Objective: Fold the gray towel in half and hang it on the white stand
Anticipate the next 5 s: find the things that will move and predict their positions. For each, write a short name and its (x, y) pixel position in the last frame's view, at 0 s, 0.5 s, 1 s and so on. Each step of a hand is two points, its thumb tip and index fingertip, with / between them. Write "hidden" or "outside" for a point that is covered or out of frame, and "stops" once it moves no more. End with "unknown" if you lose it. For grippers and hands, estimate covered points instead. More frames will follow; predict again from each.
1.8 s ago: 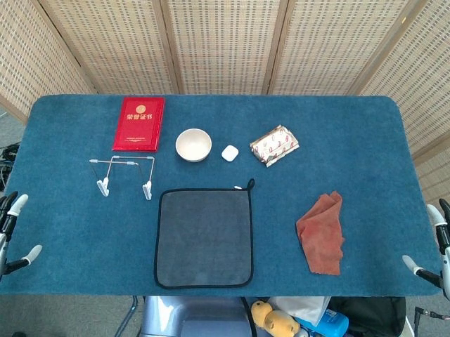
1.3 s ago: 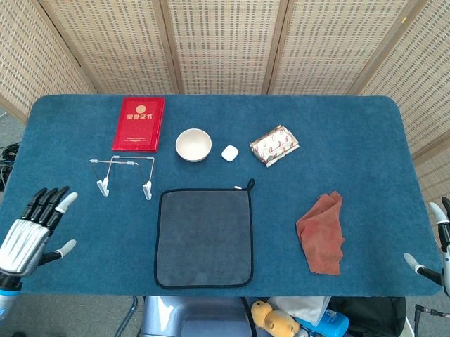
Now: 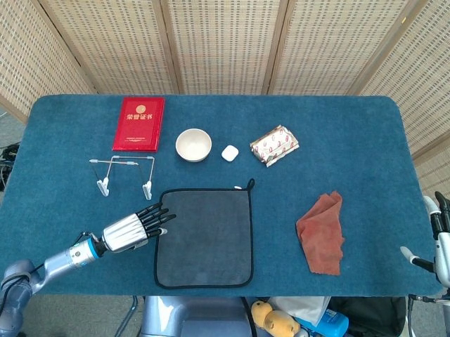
gray and blue towel: (205, 238) (205, 238) (205, 238) (205, 238) (205, 238) (207, 238) (211, 238) (219, 239) (224, 237) stops
left robot hand: (150, 240)/(167, 231) (154, 237)/(169, 230) (158, 235)/(172, 229) (163, 235)/(175, 231) (167, 235)/(176, 232) (172, 234)/(180, 231) (185, 233)/(193, 230) (210, 233)/(219, 230) (226, 232)/(235, 230) (238, 232)/(249, 229) (229, 230)/(257, 221)
right robot hand: (401, 248)/(425, 197) (402, 247)/(425, 197) (402, 247)/(425, 197) (403, 247)/(426, 197) (403, 247)/(428, 196) (404, 247)/(429, 196) (405, 247)/(430, 196) (406, 247)/(433, 195) (408, 246)/(435, 195) (410, 246)/(437, 194) (411, 247)/(439, 195)

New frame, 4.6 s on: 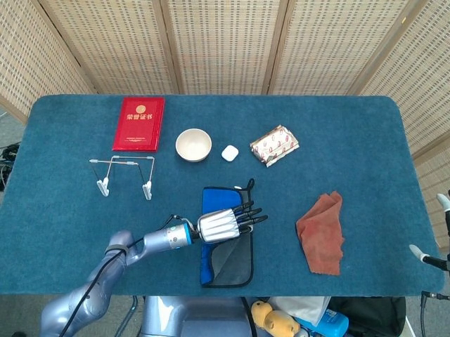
left robot hand: (239, 233)/(252, 230) (227, 230)/(259, 218) (213, 210)/(243, 189) (201, 198)/(229, 170) (198, 222)/(230, 198) (206, 248)/(242, 229) (227, 262)/(266, 243) (236, 248)/(269, 224) (217, 209)/(240, 177) (202, 195)/(217, 168) (203, 198)/(215, 177)

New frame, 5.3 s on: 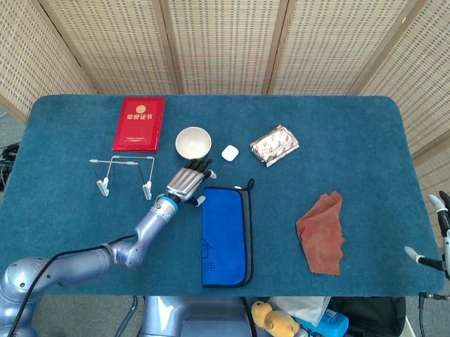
gray and blue towel: (227, 237) (227, 237) (227, 237) (227, 237) (227, 237) (227, 237) (227, 238) (227, 239) (226, 236) (214, 206) (192, 162)
left robot hand: (204, 198)/(215, 177) (205, 198)/(215, 178) (205, 197)/(216, 177) (207, 197)/(216, 178) (207, 198)/(215, 181) (208, 199)/(216, 185) (209, 200)/(214, 189) (208, 202)/(212, 193) (209, 196)/(211, 189) (197, 172)/(200, 164) (172, 140)/(176, 130)

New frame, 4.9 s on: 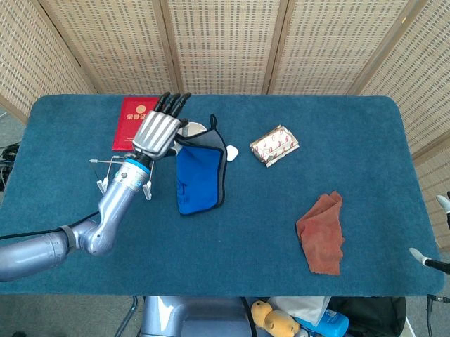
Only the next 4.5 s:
gray and blue towel: (200, 169) (158, 133) (124, 141) (96, 150) (94, 155) (99, 169) (102, 177) (101, 177) (108, 175) (110, 175)
left robot hand: (180, 145)/(184, 136) (139, 117)/(146, 107) (94, 122)/(99, 110) (70, 136)/(74, 123) (67, 147)/(73, 133) (68, 172)/(74, 159) (71, 191)/(77, 179) (70, 198)/(77, 184) (63, 208)/(71, 168) (40, 211)/(33, 160)
right robot hand: (411, 249)/(437, 197) (409, 251)/(435, 198) (404, 253)/(430, 200) (404, 254)/(429, 201) (404, 254)/(429, 201) (406, 255)/(432, 201) (407, 255)/(434, 201) (407, 255)/(434, 201) (406, 257)/(433, 203) (405, 258)/(431, 204)

